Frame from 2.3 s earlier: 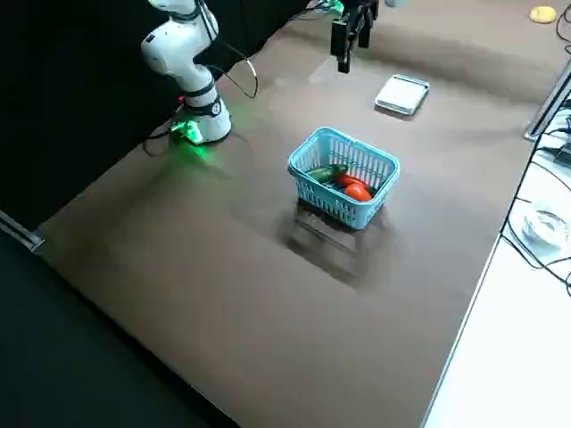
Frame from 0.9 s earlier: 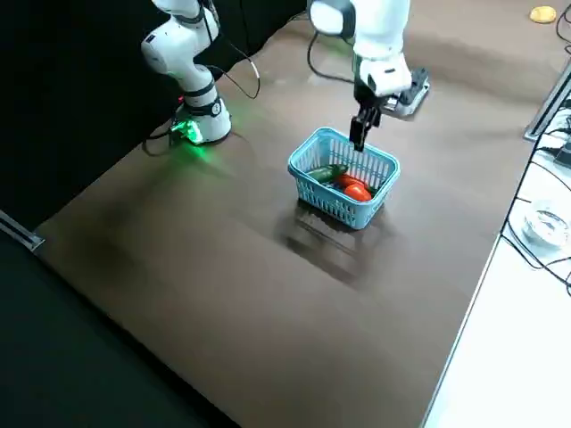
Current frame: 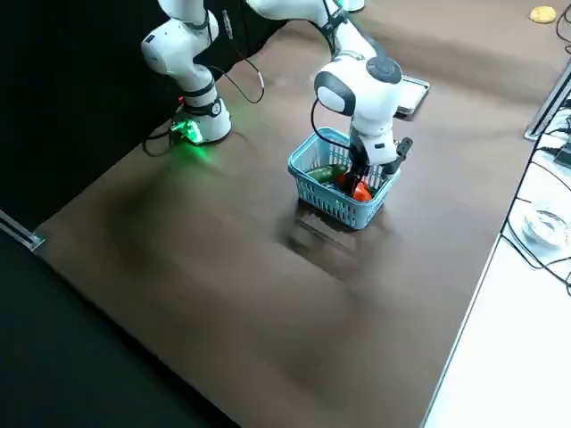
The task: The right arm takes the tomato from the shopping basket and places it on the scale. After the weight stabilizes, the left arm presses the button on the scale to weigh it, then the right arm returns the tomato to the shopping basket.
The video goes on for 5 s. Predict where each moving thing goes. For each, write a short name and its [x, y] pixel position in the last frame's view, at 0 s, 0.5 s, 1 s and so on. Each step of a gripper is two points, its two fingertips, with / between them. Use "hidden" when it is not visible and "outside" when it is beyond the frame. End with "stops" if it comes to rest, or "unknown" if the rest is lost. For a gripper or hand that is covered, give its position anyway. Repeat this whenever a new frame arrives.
red tomato: [357, 195] [357, 195] [358, 195] [359, 191] [364, 170] [369, 150] [382, 119] [399, 89] hidden hidden hidden
robot's right gripper: [350, 194]/[363, 174] [348, 195]/[364, 177] [348, 199]/[365, 183] [345, 202]/[361, 188] [345, 201]/[359, 189] [351, 170]/[366, 158] [371, 124]/[382, 111] [390, 87]/[399, 70] [393, 82]/[401, 64] [392, 86]/[398, 68] [394, 89]/[399, 71]

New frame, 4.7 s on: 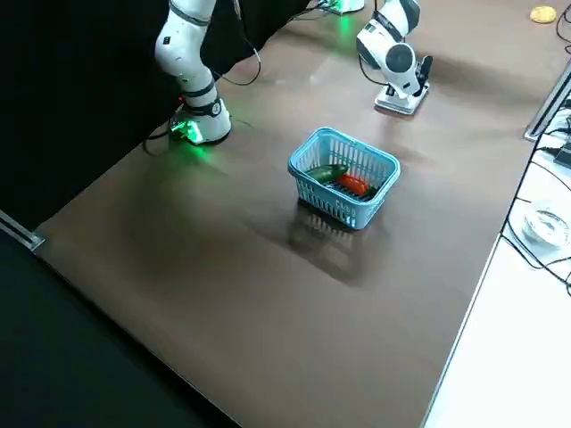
robot's left gripper: outside outside outside outside outside outside outside outside [442, 19]/[442, 20] [426, 51]/[426, 51] [417, 64]/[417, 64]
robot's right gripper: [392, 88]/[398, 69] [394, 90]/[399, 72] [395, 92]/[399, 74] [394, 96]/[400, 71] [394, 105]/[399, 80] [396, 109]/[401, 84] [405, 104]/[409, 79] [431, 109]/[433, 85] [403, 100]/[410, 75] [359, 86]/[371, 64] [351, 77]/[368, 55]

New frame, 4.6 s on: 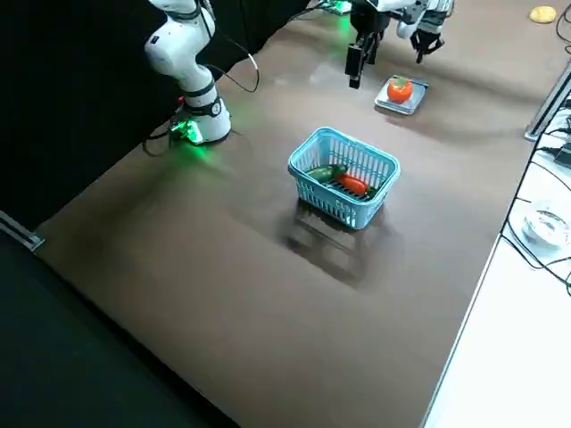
robot's left gripper: [422, 56]/[423, 56] [416, 65]/[416, 65] [412, 69]/[412, 69] [409, 72]/[409, 72] [409, 75]/[409, 75] [408, 77]/[408, 77] [408, 77]/[408, 77] [410, 76]/[410, 77] [437, 44]/[437, 44] outside outside
robot's right gripper: [355, 86]/[369, 63] [352, 76]/[369, 54] [347, 78]/[365, 57] [345, 79]/[363, 57] [345, 79]/[363, 57] [345, 79]/[363, 57] [345, 79]/[363, 57] [345, 79]/[363, 57] [365, 64]/[378, 40] [394, 61]/[407, 30] [403, 79]/[413, 50]

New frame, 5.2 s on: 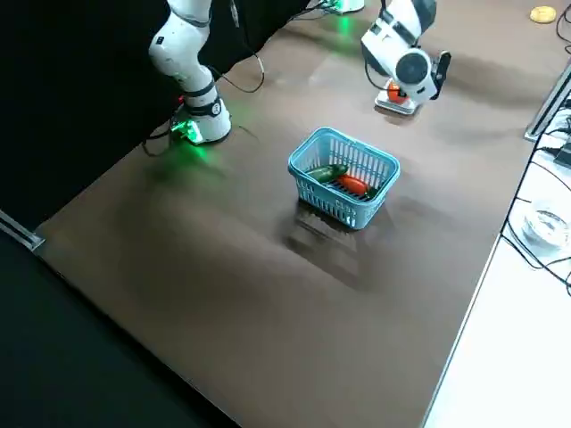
red tomato: [400, 90] hidden hidden [400, 90] [400, 90] [401, 89] [402, 89] [400, 94] [389, 112] [378, 129] [369, 146]
robot's right gripper: [403, 87]/[411, 58] [403, 103]/[407, 76] [398, 104]/[402, 78] [395, 104]/[399, 79] [395, 102]/[400, 78] [394, 102]/[399, 78] [395, 99]/[398, 82] [401, 99]/[405, 82] [407, 97]/[412, 77] [383, 127]/[388, 108] [360, 151]/[369, 135]

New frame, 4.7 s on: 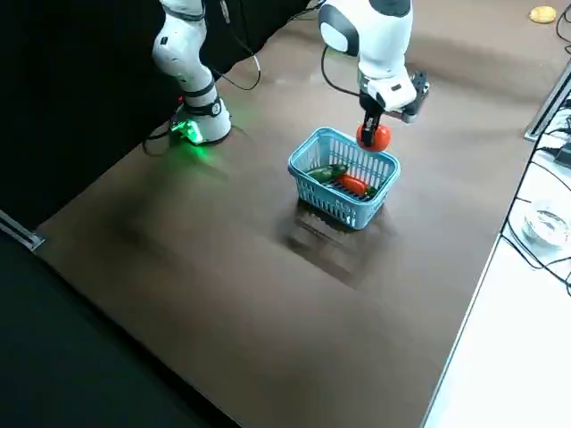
red tomato: [373, 137] [366, 154] [359, 172] [354, 182] [350, 186] [350, 187] [355, 190] stops
robot's right gripper: [369, 142]/[375, 125] [357, 151]/[368, 137] [354, 169]/[365, 156] [346, 184]/[356, 172] [343, 187]/[354, 175] [342, 187]/[352, 176] [341, 188]/[354, 173] [342, 188]/[357, 171] [366, 146]/[384, 125] [353, 96]/[370, 71] [339, 70]/[359, 43]

